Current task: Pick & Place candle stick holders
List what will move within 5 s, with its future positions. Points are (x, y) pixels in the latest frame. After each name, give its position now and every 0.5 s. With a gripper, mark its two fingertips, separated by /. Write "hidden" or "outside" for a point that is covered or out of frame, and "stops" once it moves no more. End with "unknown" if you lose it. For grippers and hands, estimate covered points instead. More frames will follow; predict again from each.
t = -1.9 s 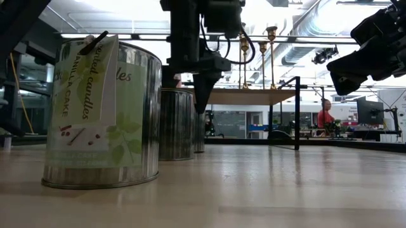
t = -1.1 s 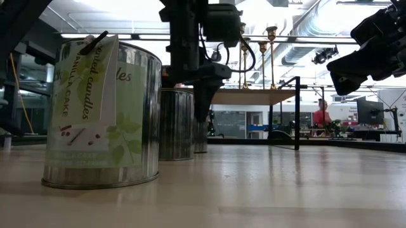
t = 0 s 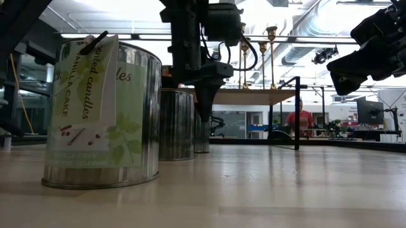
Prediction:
candle tin with purple and white label: (188, 126) (187, 115) (188, 75) (192, 69) (195, 63) (197, 65) (197, 70) (197, 73) (197, 75) stops
robot's left gripper: (179, 121)/(204, 121) (176, 112)/(202, 109) (174, 76)/(201, 65) (179, 48)/(204, 36) (180, 55)/(203, 47) (187, 65)/(209, 57) (185, 67)/(207, 61) (185, 72)/(207, 67) (186, 74)/(208, 71) (186, 74)/(209, 71) (189, 60)/(211, 56)

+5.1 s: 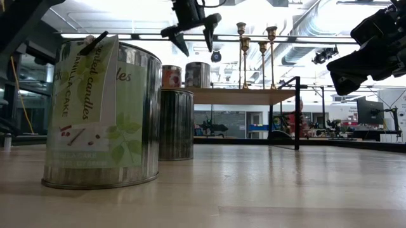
robot's left gripper: (188, 56)/(210, 53) (192, 50)/(201, 46) (194, 62)/(195, 62) (196, 76)/(197, 76) (193, 78)/(193, 78) (191, 78)/(191, 78) (175, 67)/(176, 67) (166, 66)/(166, 66) (164, 67)/(164, 67) (163, 67)/(163, 67) (165, 48)/(165, 48)

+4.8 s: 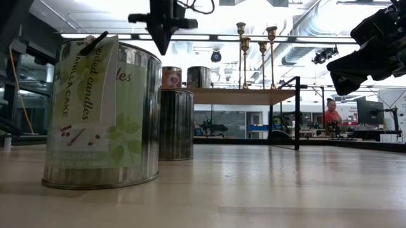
robot's left gripper: (163, 55)/(163, 55) (165, 44)/(165, 44) (135, 61)/(154, 59) (139, 67)/(166, 61) (140, 61)/(162, 55) (145, 63)/(172, 54) (157, 73)/(184, 63) (155, 93)/(183, 86) (162, 108)/(189, 105) (159, 120)/(184, 117) (161, 128)/(186, 126)

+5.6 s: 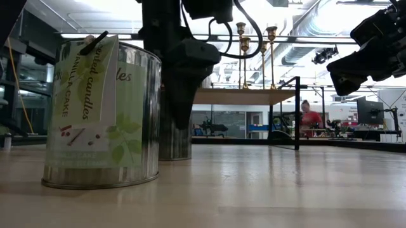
shiny silver candle tin: (163, 125) (168, 94) (173, 64) (179, 48) (176, 54) (170, 64) (166, 70) (165, 70) stops
robot's left gripper: (159, 127)/(181, 126) (151, 112)/(176, 107) (163, 74)/(189, 64) (166, 52)/(193, 44) (165, 61)/(191, 58) (160, 68)/(185, 67) (154, 74)/(179, 75) (153, 75)/(178, 76) (151, 76)/(177, 77) (151, 75)/(177, 78) (155, 67)/(180, 71)

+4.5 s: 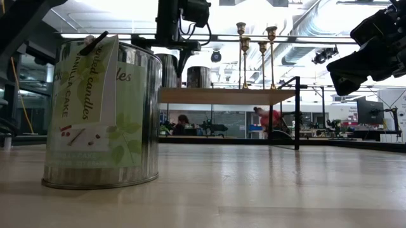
robot's left gripper: (151, 75)/(177, 78) (155, 67)/(180, 71) (165, 50)/(187, 54) (172, 27)/(194, 25) (170, 17)/outside (126, 25)/(159, 6) (97, 34)/(158, 11) (96, 60)/(175, 34) (104, 63)/(177, 31) (99, 48)/(162, 14) (100, 64)/(161, 38)

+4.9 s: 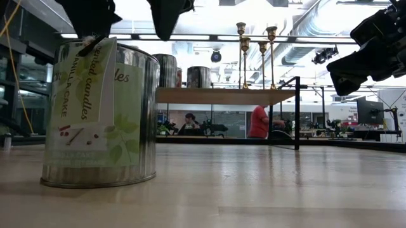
vanilla candle tin with green label and tag: (101, 114) (102, 114) (102, 114) (102, 114) (104, 114) (106, 113) (106, 113) (105, 113) (117, 102) (170, 60) (195, 52)
robot's left gripper: (100, 62)/(163, 33) (98, 71)/(159, 47) (100, 66)/(161, 40) (98, 56)/(155, 27) (100, 78)/(156, 54) (93, 97)/(149, 76) (85, 115)/(136, 101) (78, 117)/(128, 103) (83, 117)/(132, 107) (151, 67)/(210, 43) (183, 55)/(218, 42)

